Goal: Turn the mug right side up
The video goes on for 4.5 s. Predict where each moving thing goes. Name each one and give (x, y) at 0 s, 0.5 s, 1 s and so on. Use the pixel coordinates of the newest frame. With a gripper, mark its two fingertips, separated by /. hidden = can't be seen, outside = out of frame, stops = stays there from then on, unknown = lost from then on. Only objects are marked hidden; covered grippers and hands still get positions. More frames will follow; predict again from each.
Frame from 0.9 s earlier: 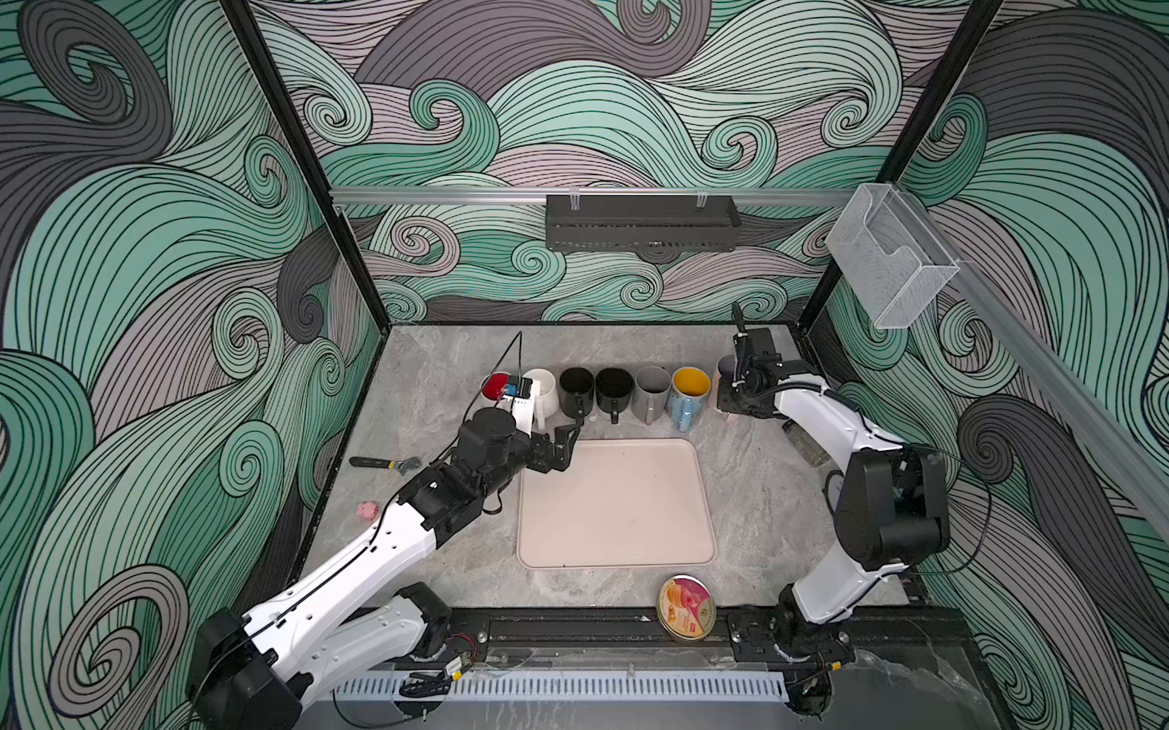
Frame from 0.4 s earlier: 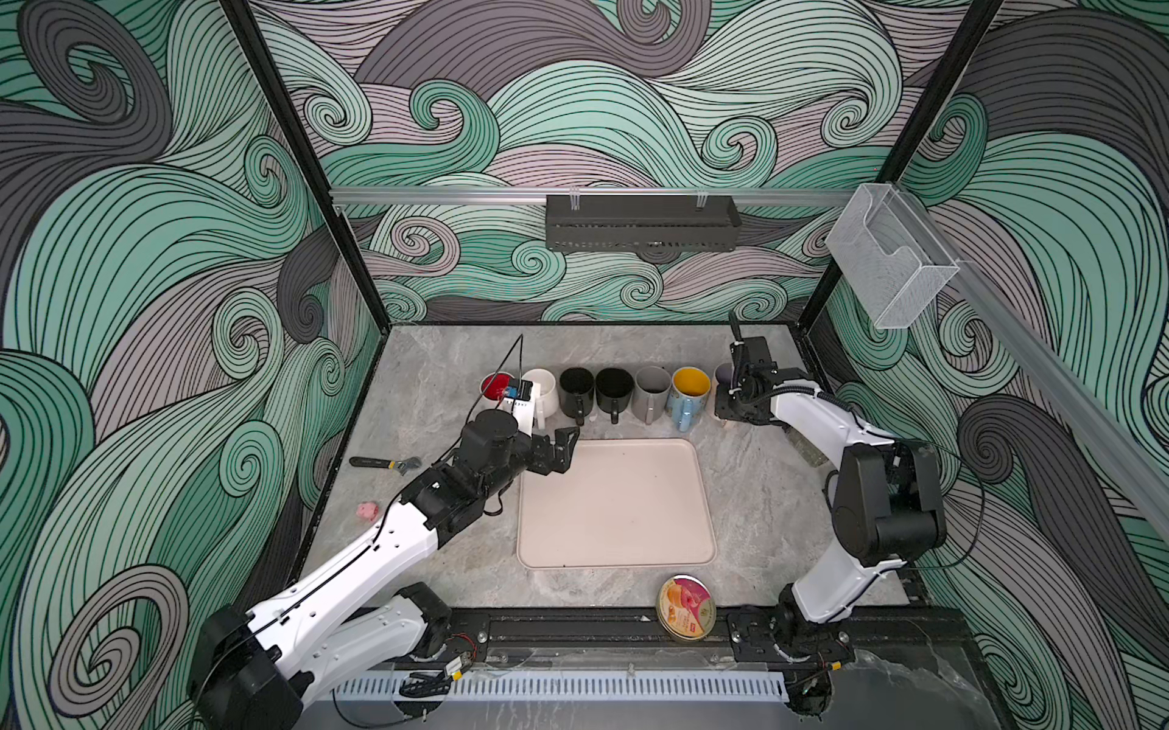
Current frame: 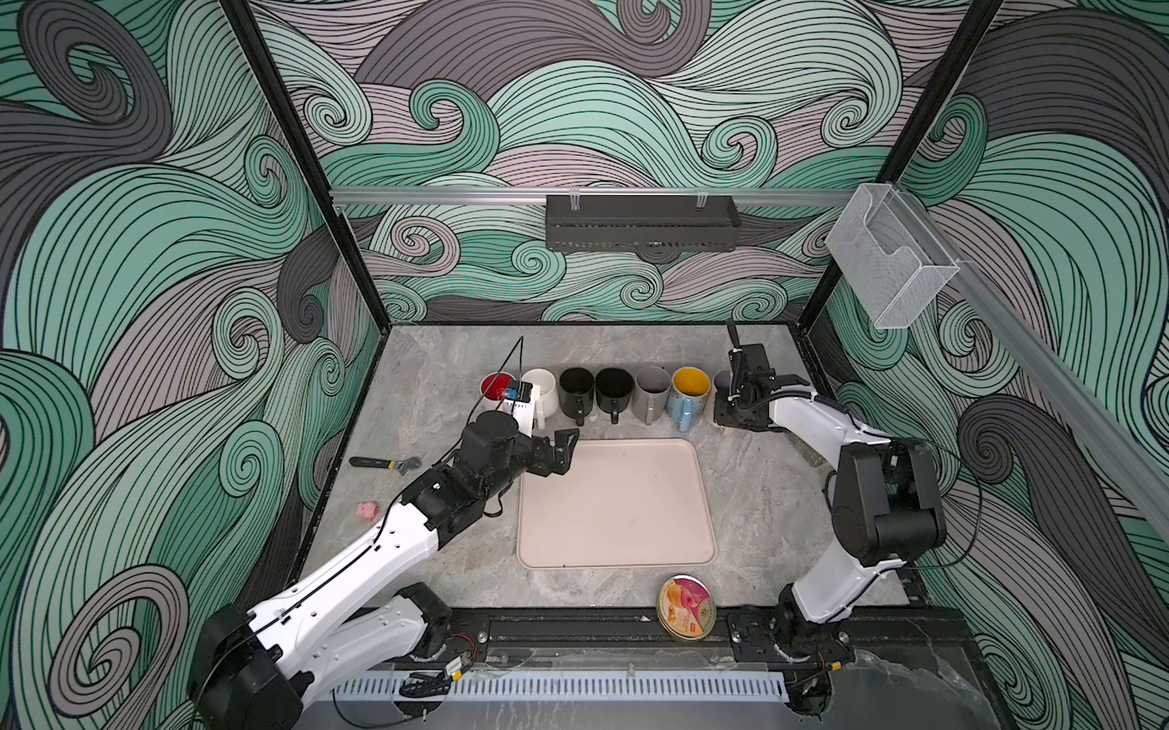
robot's left gripper: (535, 423)/(578, 433) (533, 425)/(576, 434) (531, 426)/(575, 435) (529, 426)/(574, 434) (518, 425)/(564, 432) (474, 416)/(521, 420) (418, 411)/(465, 403) (408, 431)/(452, 420) stops
robot's right gripper: (724, 416)/(732, 417) (724, 419)/(732, 420) (719, 413)/(733, 414) (715, 402)/(745, 405) (709, 404)/(758, 406) (703, 410)/(752, 410) (705, 418)/(753, 415) (722, 414)/(768, 416) (735, 407)/(783, 412) (732, 423)/(777, 427)

